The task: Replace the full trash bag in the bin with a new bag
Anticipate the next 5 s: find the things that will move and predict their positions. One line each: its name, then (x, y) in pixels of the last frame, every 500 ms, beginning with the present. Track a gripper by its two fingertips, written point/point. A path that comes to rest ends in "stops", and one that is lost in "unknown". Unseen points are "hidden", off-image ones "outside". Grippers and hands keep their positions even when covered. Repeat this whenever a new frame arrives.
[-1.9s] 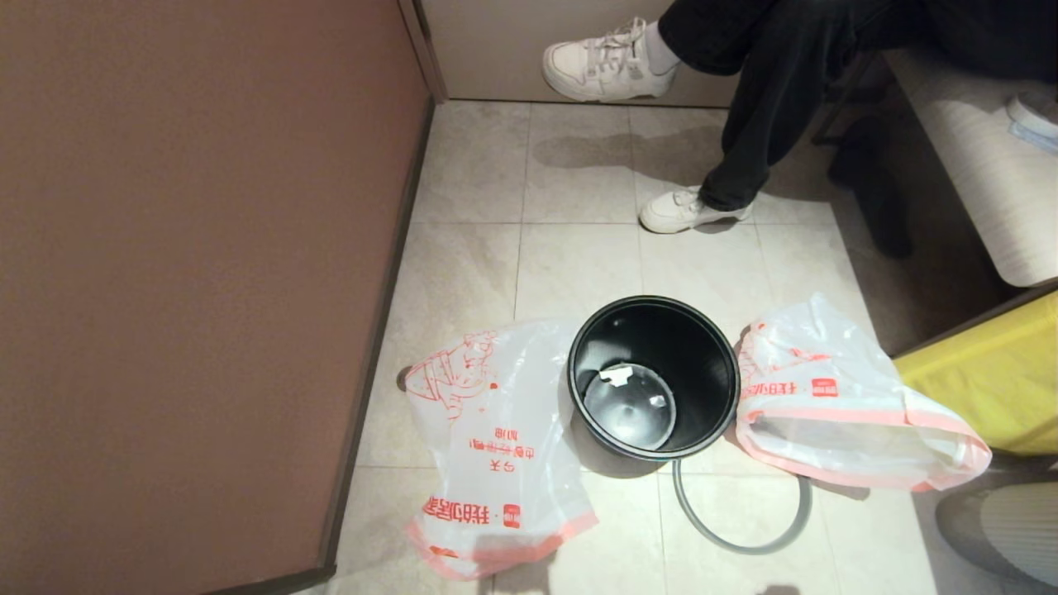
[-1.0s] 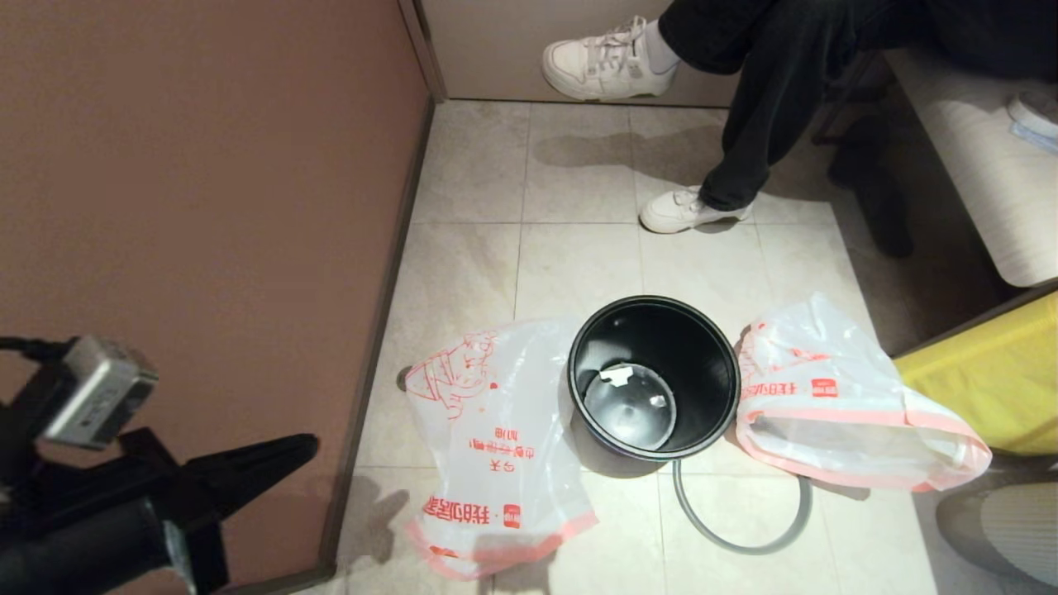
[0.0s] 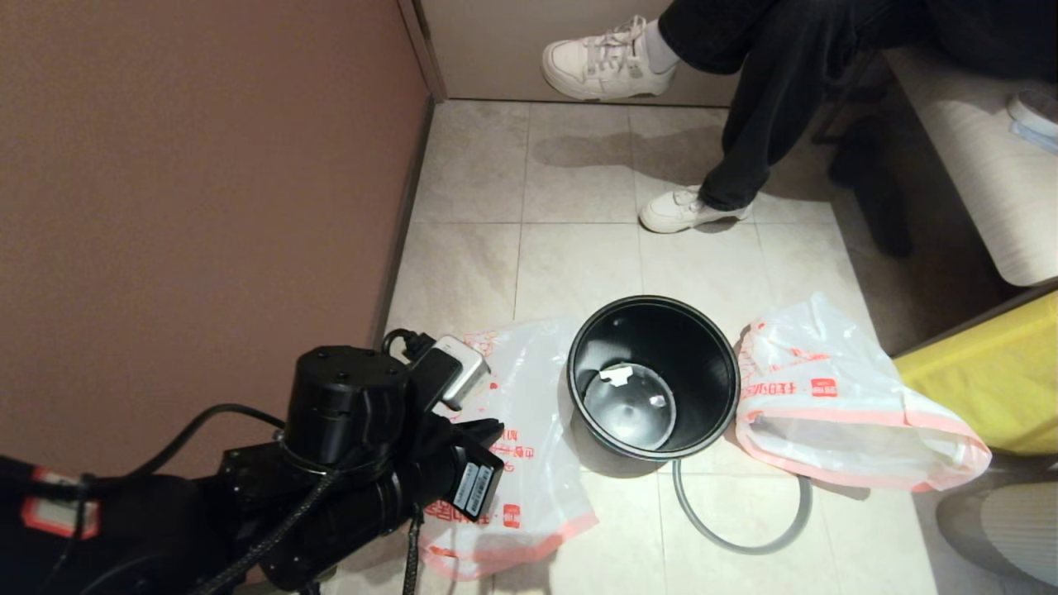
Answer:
robot's left gripper: (494, 424)/(496, 425) (497, 468)/(498, 469) (463, 524)/(464, 525) (444, 545)/(454, 579) (439, 529)/(451, 590) (448, 493)/(457, 557) (451, 490)/(453, 563) (444, 489)/(444, 566) (452, 486)/(455, 558) (457, 471)/(494, 531) (447, 497)/(508, 528)

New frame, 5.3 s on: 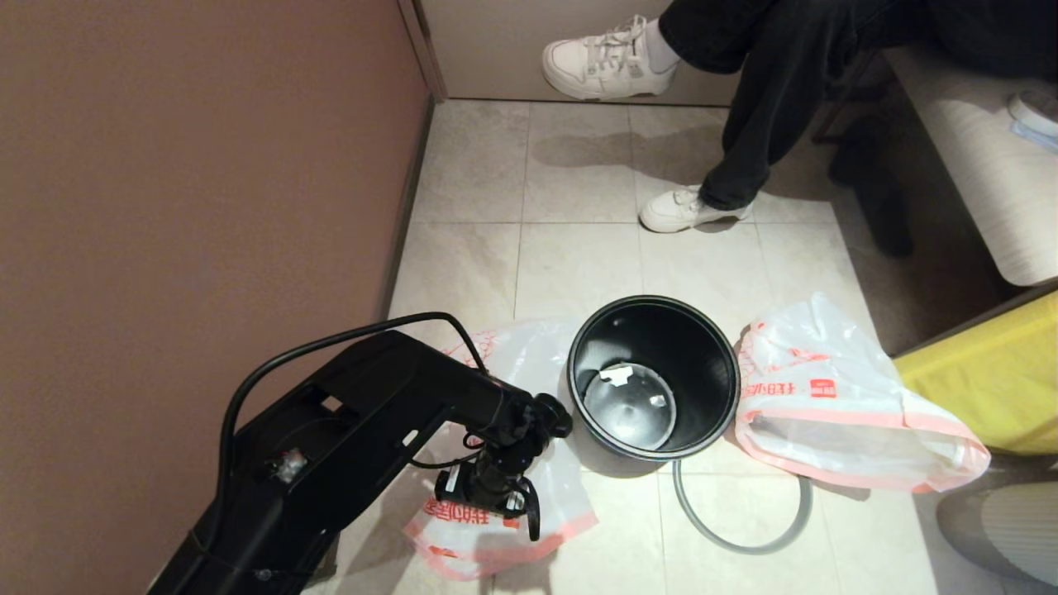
white plastic bag with red print: (496, 446) (496, 447) (498, 449) (503, 452) (509, 453) (507, 454) (490, 457) (446, 444) (450, 399) (481, 364) (501, 358)
robot's left gripper: (441, 494)/(504, 512) (428, 465)/(488, 477) (440, 491)/(496, 496) (476, 506)/(511, 507) (492, 510)/(493, 510) (494, 489)/(495, 489) (472, 459)/(473, 459) (441, 425)/(442, 425) (434, 366)/(435, 366) (422, 352)/(424, 352) (496, 411)/(497, 411)

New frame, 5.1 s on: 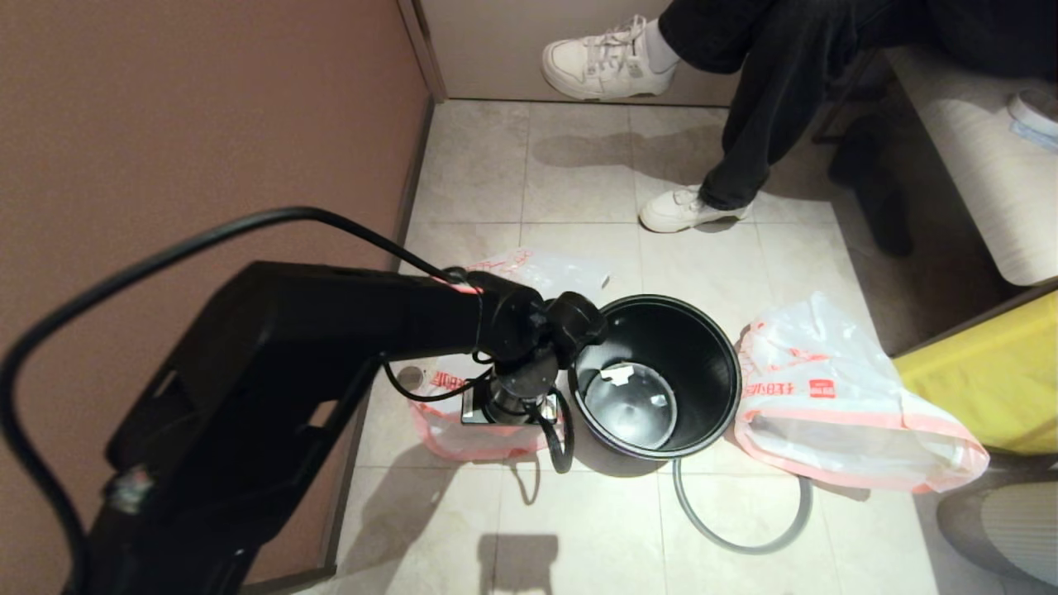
robot's left gripper: (498, 415)/(499, 415) (470, 373)/(502, 373) (436, 358)/(483, 355) (429, 371)/(480, 368) (450, 401)/(501, 397) (484, 428)/(536, 427) (480, 413)/(534, 409) (462, 401)/(516, 394) (456, 417)/(507, 412) (462, 428)/(502, 426) (482, 428)/(483, 428)

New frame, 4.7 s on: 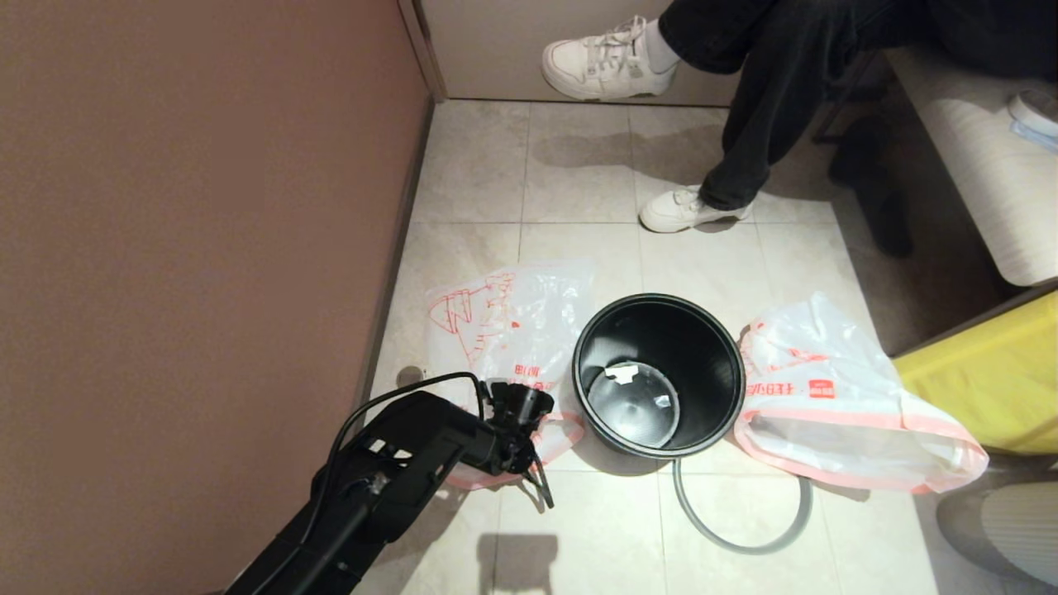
white plastic bag with red print: (508, 375) (508, 375) (508, 372) (500, 383) (486, 380) (476, 354) (474, 327) (477, 300) (487, 269) (484, 238) (481, 207)
robot's left gripper: (469, 429)/(496, 427) (482, 424)/(483, 424) (479, 415)/(480, 414) (464, 417)/(465, 417) (452, 404)/(453, 404) (446, 366)/(447, 366) (444, 333)/(445, 332) (442, 302)/(443, 301) (435, 265)/(437, 265) (450, 213)/(452, 212) (455, 164)/(456, 163)
robot's right gripper: outside outside outside outside outside outside outside outside (1036, 386)/(1037, 387) (946, 339)/(947, 339) (802, 285)/(803, 285)

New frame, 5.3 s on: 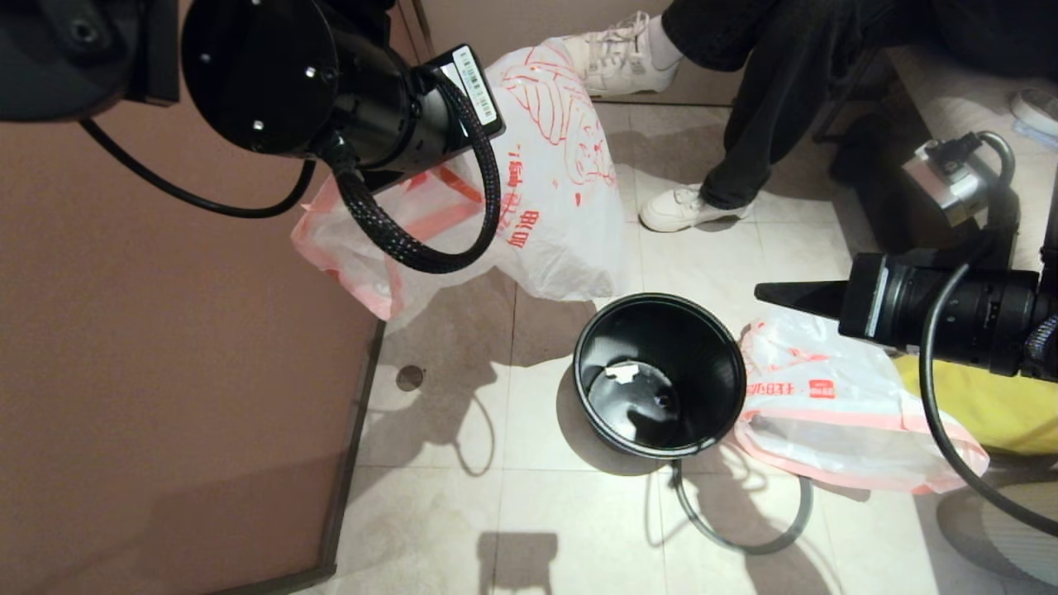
white plastic bag with red print: (479, 190) (535, 200) (560, 224) (570, 255) (577, 279) (571, 276) (575, 269) (578, 266) (579, 263) (591, 257) (602, 245)
robot's left gripper: (450, 139)/(452, 138) (476, 138)/(478, 137) (493, 157)/(495, 156) (498, 167)/(500, 167) (499, 170)/(500, 169) (492, 158)/(493, 157) (484, 162)/(486, 161) (495, 176)/(497, 176) (498, 180)/(500, 180) stops
robot's right gripper: (759, 287)/(760, 288) (692, 257)/(694, 257) (599, 252)/(625, 261) (521, 269)/(585, 280) (456, 295)/(540, 301) (437, 280)/(523, 288) (463, 240)/(544, 250) (455, 209)/(539, 224) (456, 218)/(544, 227) (475, 188)/(564, 201) (515, 188)/(563, 192)

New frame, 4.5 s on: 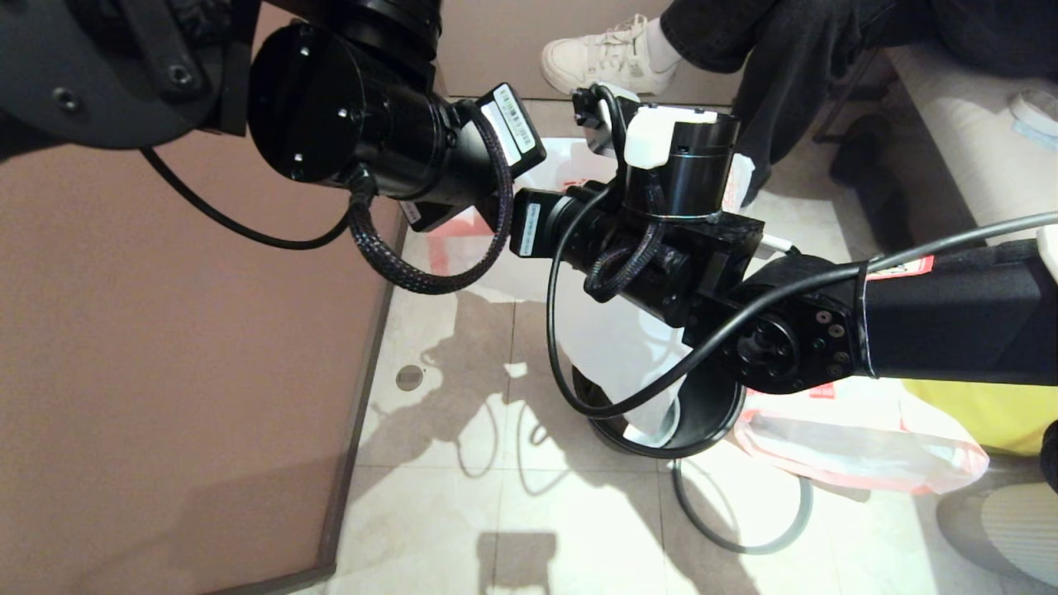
white plastic bag with red print: (592, 256) (603, 244) (579, 239) (548, 245) (534, 251) (539, 253) (542, 249) (541, 246) (541, 240) (555, 217) (574, 188)
robot's left gripper: (504, 179)/(506, 178) (503, 183)/(505, 182) (494, 181)/(495, 180) (502, 166)/(504, 165) (504, 164)/(505, 162) (504, 163)/(506, 162) (503, 161)/(505, 160) (503, 160)/(505, 158) (503, 160)/(504, 159) (496, 141)/(498, 140) (492, 135)/(494, 134)
robot's right gripper: (476, 187)/(566, 199) (517, 188)/(562, 192) (550, 209)/(551, 209) (608, 200)/(610, 200) (612, 241)/(614, 242) (558, 282)/(609, 285) (519, 306)/(588, 293) (500, 332)/(574, 303) (482, 265)/(565, 246) (493, 269)/(581, 240) (532, 242)/(615, 221)

